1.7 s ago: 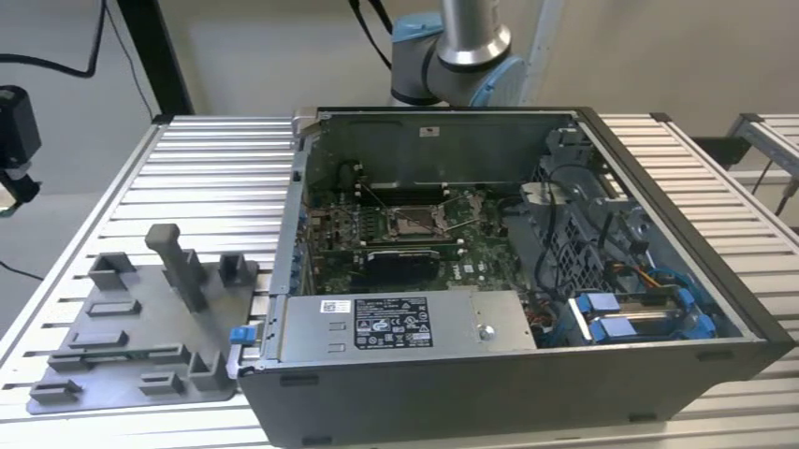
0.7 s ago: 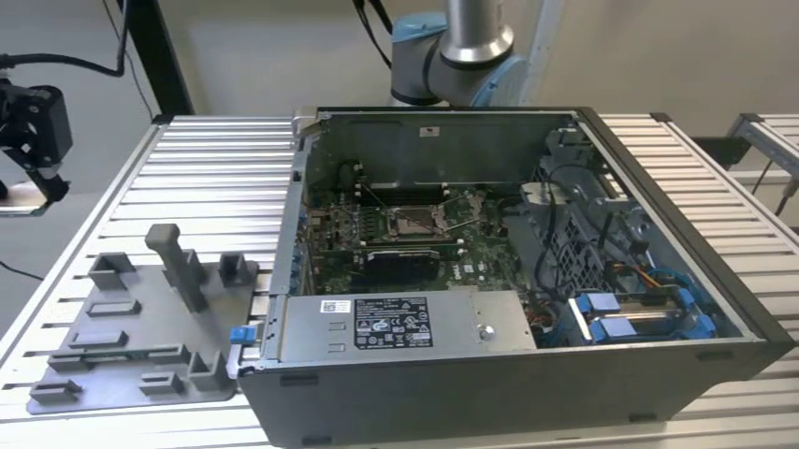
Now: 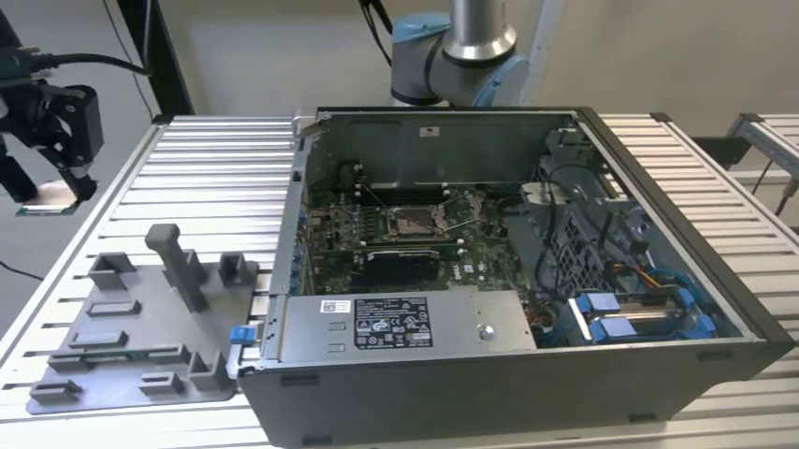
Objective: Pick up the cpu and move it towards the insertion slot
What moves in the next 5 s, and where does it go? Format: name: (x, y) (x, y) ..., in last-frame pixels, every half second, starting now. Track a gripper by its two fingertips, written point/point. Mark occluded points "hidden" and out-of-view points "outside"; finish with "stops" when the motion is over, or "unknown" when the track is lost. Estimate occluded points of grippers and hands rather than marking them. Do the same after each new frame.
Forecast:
square silver CPU chip: (51, 197) (76, 196) (101, 195) (126, 193) (146, 192) (165, 190) (185, 189) (205, 187) (230, 183) (245, 180) (264, 176)
gripper: (76, 194)/(76, 194) (97, 194)/(97, 194) (119, 193)/(119, 193) (142, 192)/(142, 192) (164, 191)/(164, 191) (183, 189)/(183, 189) (201, 187)/(201, 187) (221, 185)/(221, 185) (242, 181)/(242, 181) (261, 177)/(261, 177) (281, 173)/(281, 173)

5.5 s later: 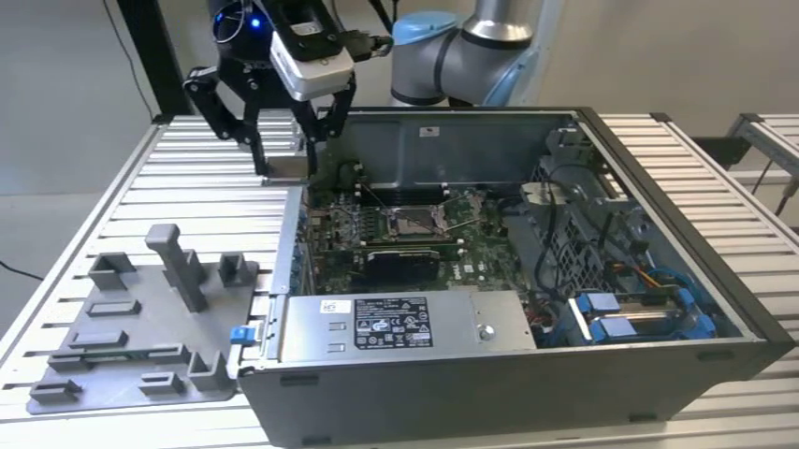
square silver CPU chip: (286, 171) (313, 168) (332, 167) (350, 165) (368, 163) (383, 163) (398, 162) (406, 161) (409, 159) (408, 156) (407, 151)
gripper: (299, 169)/(299, 169) (320, 166)/(320, 166) (342, 165)/(342, 165) (361, 163)/(361, 163) (377, 162)/(377, 162) (391, 162)/(391, 162) (406, 161)/(406, 161) (415, 161)/(415, 161) (415, 161)/(415, 161) (414, 156)/(414, 156) (413, 150)/(413, 150)

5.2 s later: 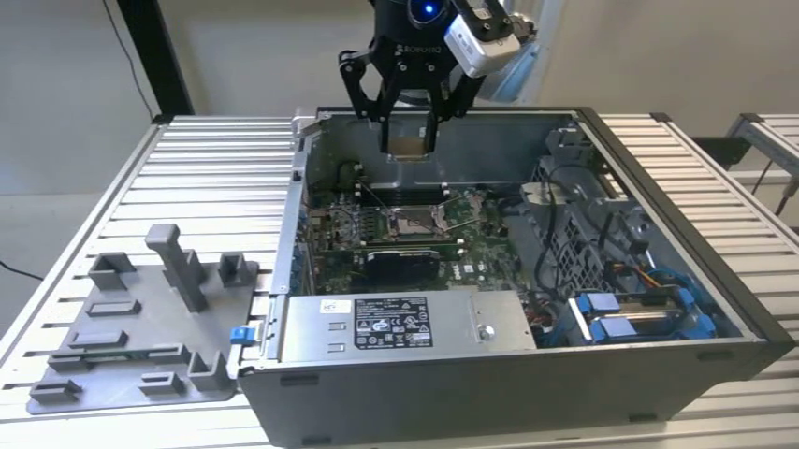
square silver CPU chip: (407, 148) (405, 140) (402, 133) (399, 127) stops
gripper: (412, 148)/(412, 148) (411, 141)/(411, 141) (409, 135)/(409, 135) (405, 129)/(405, 129) (403, 125)/(403, 125) stops

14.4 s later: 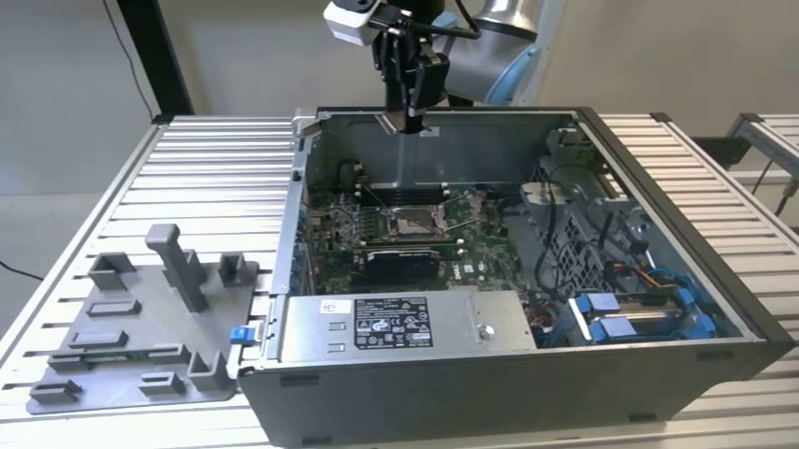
square silver CPU chip: (399, 121) (399, 122) (400, 123) (401, 125) (402, 125) (403, 126) (407, 125) (410, 125) (413, 124) (417, 124) (422, 123)
gripper: (409, 122)/(409, 122) (409, 123)/(409, 123) (410, 124)/(410, 124) (411, 126)/(411, 126) (411, 127)/(411, 127) (411, 128)/(411, 128) (411, 128)/(411, 128) (412, 128)/(412, 128) (414, 126)/(414, 126) (419, 125)/(419, 125) (425, 124)/(425, 124)

